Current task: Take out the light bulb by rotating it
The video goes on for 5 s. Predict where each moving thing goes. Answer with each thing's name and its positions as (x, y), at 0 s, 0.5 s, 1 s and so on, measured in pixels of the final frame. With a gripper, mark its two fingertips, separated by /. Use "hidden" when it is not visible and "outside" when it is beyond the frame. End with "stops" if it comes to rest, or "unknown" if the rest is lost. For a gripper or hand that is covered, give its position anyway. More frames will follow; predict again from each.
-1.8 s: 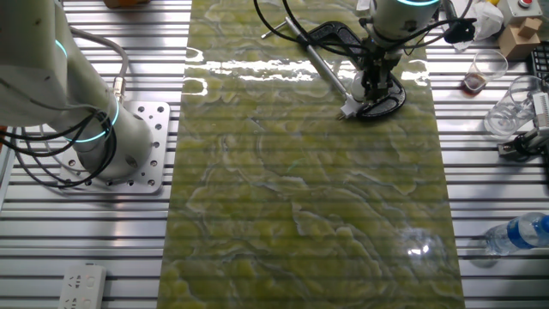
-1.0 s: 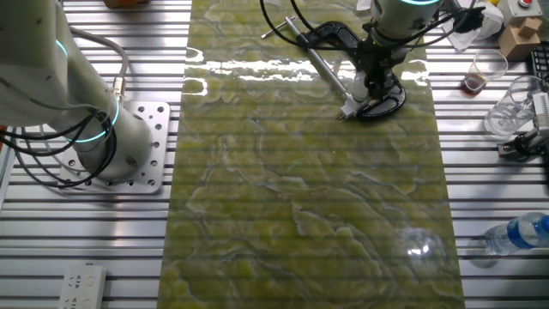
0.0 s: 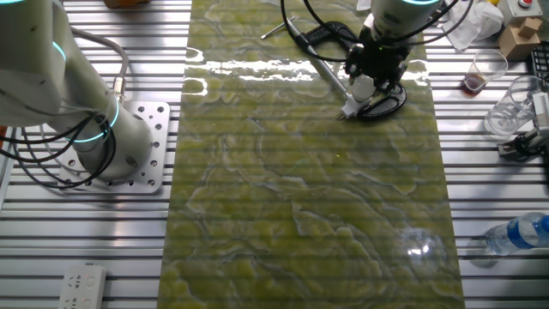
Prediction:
gripper: (355, 86)/(372, 95) (353, 88)/(373, 93) (353, 90)/(373, 91) (353, 90)/(373, 91) (350, 86)/(378, 92) (350, 80)/(380, 97) (356, 75)/(375, 102) (362, 75)/(370, 105) (364, 75)/(369, 106) (364, 77)/(368, 105) (364, 83)/(367, 101)

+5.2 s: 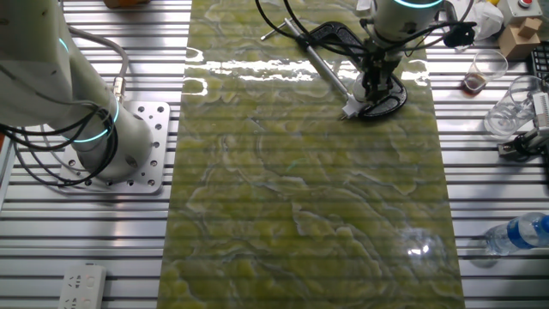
gripper: (364, 84)/(367, 101) (362, 84)/(369, 101) (359, 85)/(371, 99) (357, 85)/(373, 97) (355, 86)/(374, 95) (355, 88)/(374, 94) (355, 88)/(374, 93) (355, 88)/(374, 93) (354, 86)/(379, 93) (356, 82)/(379, 95) (358, 75)/(379, 101)

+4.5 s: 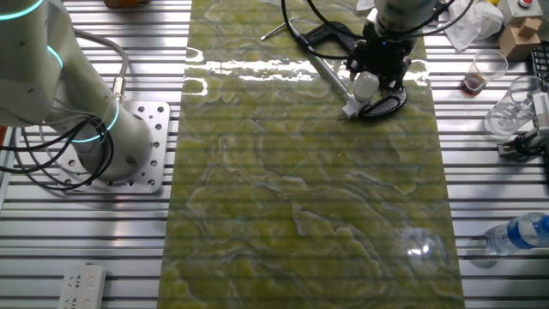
gripper: (356, 82)/(379, 95) (358, 75)/(379, 101) (363, 78)/(373, 100) (366, 80)/(371, 103) (366, 80)/(371, 103) (367, 80)/(370, 103) (367, 81)/(369, 104) (367, 84)/(369, 101) (365, 83)/(370, 100) (363, 83)/(372, 99) (360, 83)/(374, 97)

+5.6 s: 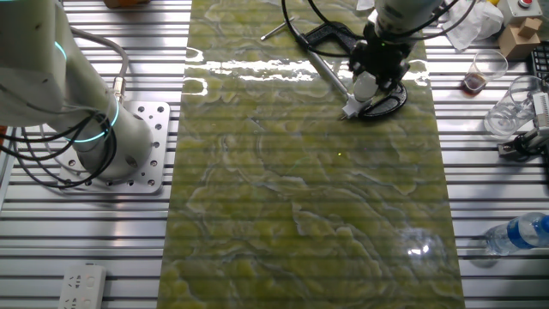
gripper: (358, 85)/(375, 95) (357, 86)/(376, 93) (357, 86)/(376, 92) (356, 85)/(378, 93) (354, 79)/(384, 96) (359, 74)/(380, 100) (366, 77)/(373, 101) (368, 80)/(371, 104) stops

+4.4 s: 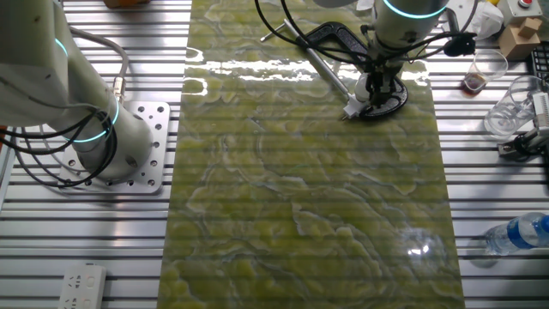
gripper: (368, 81)/(371, 105) (369, 81)/(371, 103) (368, 83)/(371, 101) (366, 83)/(373, 99) (365, 83)/(373, 99) (364, 83)/(374, 98) (363, 83)/(375, 98) (361, 85)/(376, 97) (360, 86)/(377, 95) stops

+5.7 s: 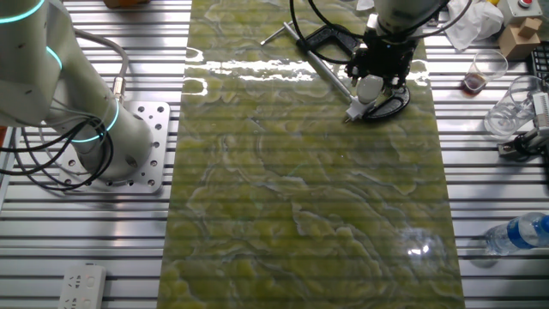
gripper: (358, 87)/(380, 93) (354, 82)/(385, 96) (357, 77)/(382, 101) (364, 79)/(375, 101) (367, 79)/(372, 102) stops

